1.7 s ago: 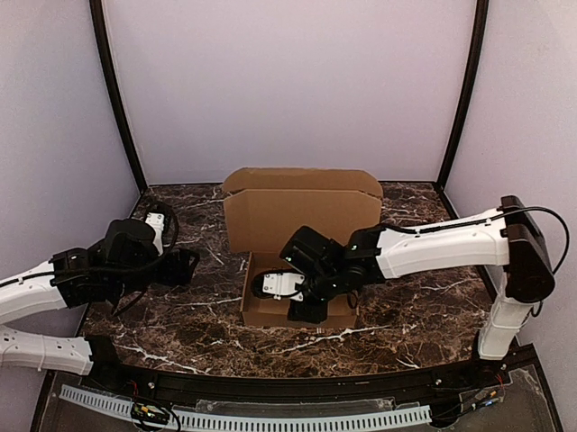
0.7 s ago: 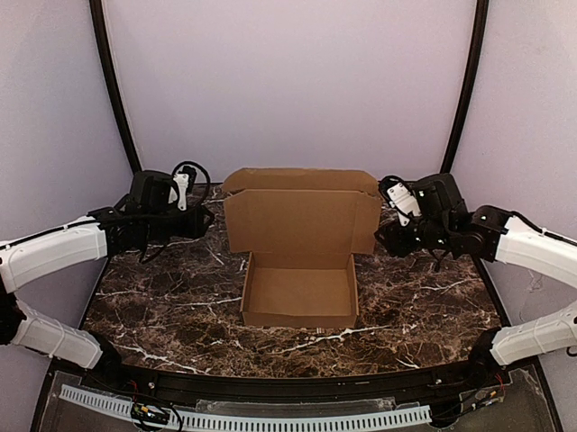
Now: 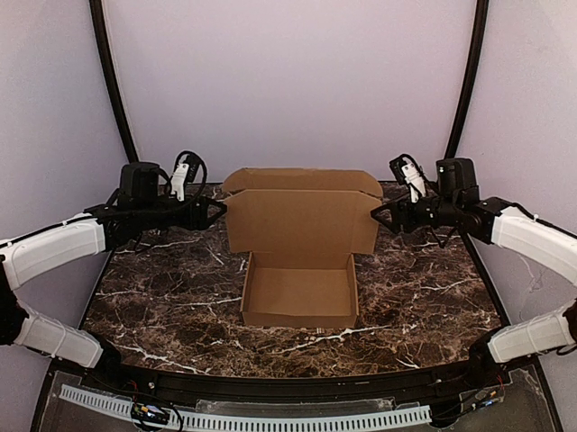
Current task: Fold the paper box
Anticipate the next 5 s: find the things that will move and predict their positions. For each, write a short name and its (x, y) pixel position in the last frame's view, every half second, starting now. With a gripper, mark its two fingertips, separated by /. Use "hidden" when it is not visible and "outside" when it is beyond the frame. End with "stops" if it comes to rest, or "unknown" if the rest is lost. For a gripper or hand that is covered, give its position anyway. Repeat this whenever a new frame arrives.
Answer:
brown cardboard box: (301, 250) (301, 250) (301, 250) (300, 250) (299, 249) (296, 250) (291, 252) (280, 255) (275, 257) (270, 260) (267, 268)
robot's left gripper: (208, 205)/(225, 208) (212, 205)/(229, 209) (219, 203)/(234, 209) (223, 202)/(237, 208) (225, 194)/(238, 201) (231, 193)/(236, 196) (231, 196)/(231, 196) (220, 205)/(220, 205) (215, 216)/(215, 216) (213, 223)/(213, 223) (207, 242)/(207, 242)
robot's right gripper: (373, 214)/(388, 205) (371, 206)/(378, 201) (373, 204)/(375, 203) (374, 205)/(374, 205) (373, 207)/(373, 207) (371, 209)/(371, 209) (365, 210)/(365, 210) (347, 214)/(347, 214) (331, 217)/(331, 217) (324, 224)/(324, 224) (321, 243)/(321, 243)

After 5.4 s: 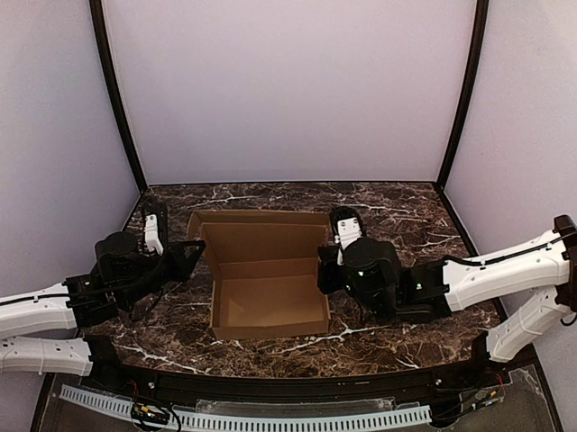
brown cardboard box: (266, 272) (263, 265) (261, 269) (260, 281) (259, 291) (261, 299) (267, 306) (266, 308) (264, 315) (268, 318) (276, 319)
robot's left gripper: (205, 246)/(205, 246) (212, 251)/(212, 251) (209, 261)/(209, 261) (207, 268)/(207, 268) (209, 270)/(209, 270) (212, 276)/(212, 276) (208, 293)/(208, 293) (200, 296)/(202, 296) (175, 303)/(181, 302) (176, 290)/(186, 290) (209, 260)/(222, 261)
robot's right gripper: (319, 251)/(319, 251) (320, 256)/(320, 256) (317, 267)/(320, 266) (307, 283)/(328, 275) (305, 292)/(330, 273) (300, 273)/(321, 249) (264, 272)/(278, 260) (252, 294)/(262, 286) (258, 310)/(265, 304) (263, 314)/(270, 309) (292, 302)/(305, 292)

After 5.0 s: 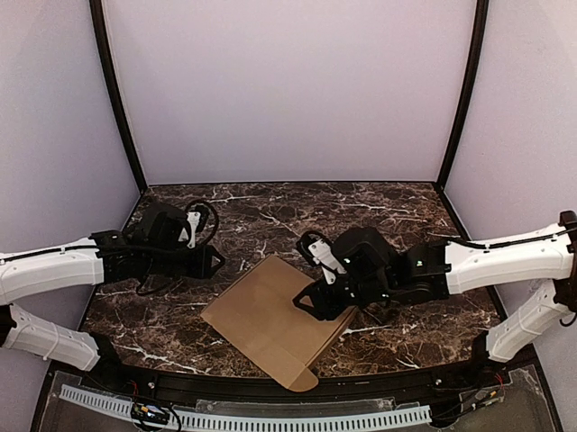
brown cardboard box: (277, 319) (277, 319) (275, 318) (273, 306) (277, 305) (277, 308) (277, 311) (276, 311) (278, 323) (281, 326) (282, 321)
robot's left gripper: (210, 259)/(223, 261) (232, 270)/(249, 273) (235, 273)/(251, 275) (227, 286)/(243, 286) (218, 298)/(233, 295) (212, 298)/(227, 295) (208, 302)/(223, 299) (206, 298)/(221, 297) (198, 297)/(215, 297) (192, 296)/(211, 296) (197, 312)/(215, 308)
robot's right gripper: (295, 302)/(309, 292) (331, 333)/(359, 324) (316, 323)/(344, 325) (307, 290)/(334, 295) (303, 276)/(327, 277) (312, 288)/(329, 290) (317, 285)/(334, 288) (323, 297)/(333, 300) (325, 295)/(325, 295) (328, 293)/(328, 293) (332, 292)/(332, 292)

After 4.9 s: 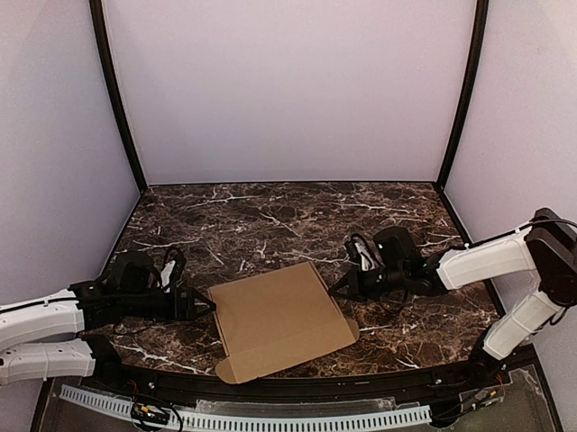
brown cardboard box: (282, 321) (284, 320) (285, 320) (285, 320) (283, 315) (275, 298) (269, 297) (261, 312) (257, 321) (255, 324) (253, 326)
robot's left gripper: (197, 311)/(215, 307) (210, 319)/(226, 307) (219, 319)/(231, 305) (227, 320)/(234, 302) (232, 315)/(235, 301) (224, 287)/(224, 274) (216, 290)/(213, 275) (211, 296)/(205, 281) (209, 302)/(204, 287) stops
robot's right gripper: (331, 292)/(331, 292) (334, 291)/(334, 291) (336, 292)/(336, 292) (336, 292)/(336, 292) (336, 292)/(336, 292) (341, 262)/(354, 260) (365, 266)/(372, 224) (356, 319)/(353, 268) (335, 314)/(333, 277) (331, 323)/(327, 288) (324, 340)/(318, 304)

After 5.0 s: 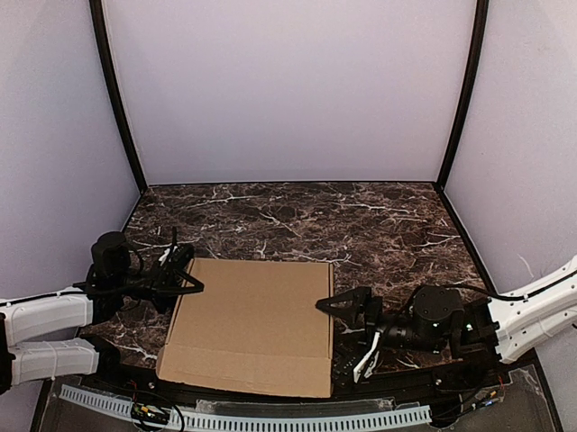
brown cardboard box: (252, 326) (263, 317) (273, 309) (283, 300) (287, 284) (274, 287) stops
robot's left gripper: (207, 304)/(201, 289) (207, 306)/(202, 291) (207, 288)/(202, 266) (183, 257)/(191, 245) (168, 256)/(182, 249) (168, 257)/(182, 252) (167, 260)/(182, 255) (167, 257)/(183, 251) (170, 245)/(188, 244) (189, 242)/(200, 239) (191, 241)/(197, 236)
robot's right gripper: (323, 339)/(318, 305) (319, 335)/(316, 309) (327, 330)/(330, 298) (338, 325)/(345, 293) (341, 310)/(348, 284) (324, 318)/(326, 292) (317, 321)/(320, 287) (312, 310)/(319, 279) (312, 309)/(317, 284) stops

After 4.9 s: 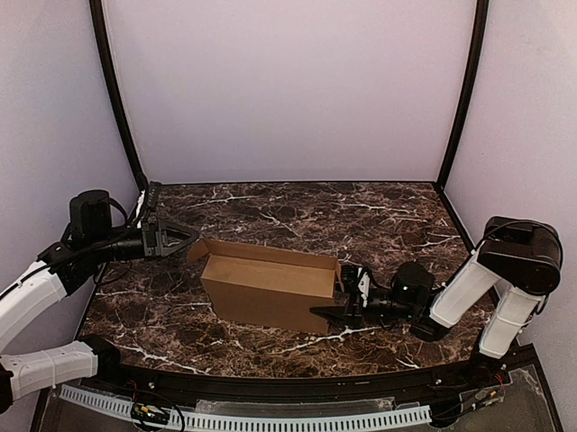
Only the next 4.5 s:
robot's left gripper: (190, 239)/(197, 235) (196, 250)/(200, 247) (202, 254)/(206, 252) (202, 250)/(207, 248) (202, 249)/(207, 248) (201, 253)/(206, 252) (201, 254)/(206, 252) (198, 263)/(203, 263) stops
robot's right gripper: (311, 309)/(316, 284) (311, 309)/(315, 284) (310, 308)/(315, 284) (310, 308)/(315, 284) (310, 308)/(315, 284) (309, 307)/(314, 283) (308, 307)/(313, 283) (308, 307)/(312, 282) (308, 309)/(315, 276) (315, 308)/(322, 273)

